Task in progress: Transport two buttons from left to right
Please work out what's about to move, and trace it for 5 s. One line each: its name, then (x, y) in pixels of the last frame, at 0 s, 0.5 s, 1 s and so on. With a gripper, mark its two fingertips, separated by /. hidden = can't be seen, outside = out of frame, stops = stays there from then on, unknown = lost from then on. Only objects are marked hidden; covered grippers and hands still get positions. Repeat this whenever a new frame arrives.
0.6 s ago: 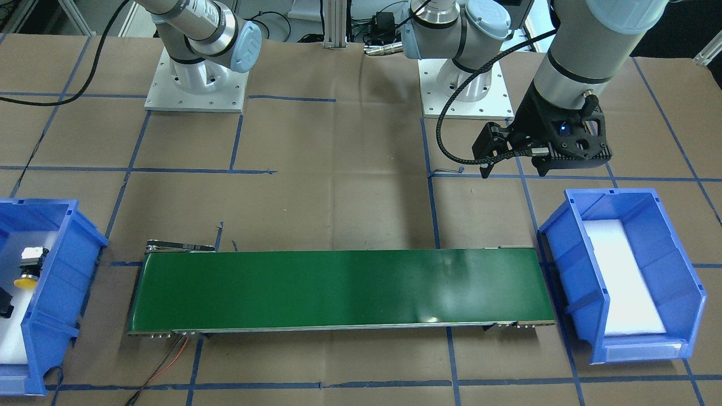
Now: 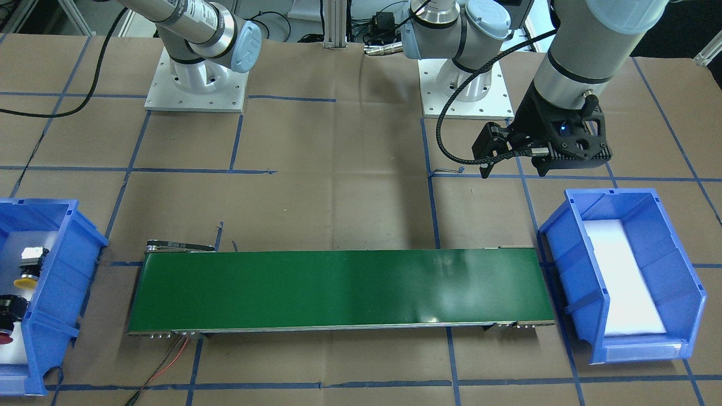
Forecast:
robot's right gripper: (23, 316)/(1, 317) (25, 322)/outside (23, 322)/outside outside (51, 219)/outside (154, 163)/(98, 159) (182, 148)/(126, 146) (186, 135)/(127, 134) (193, 124)/(136, 124) (198, 122)/(141, 122) (200, 123)/(143, 123)

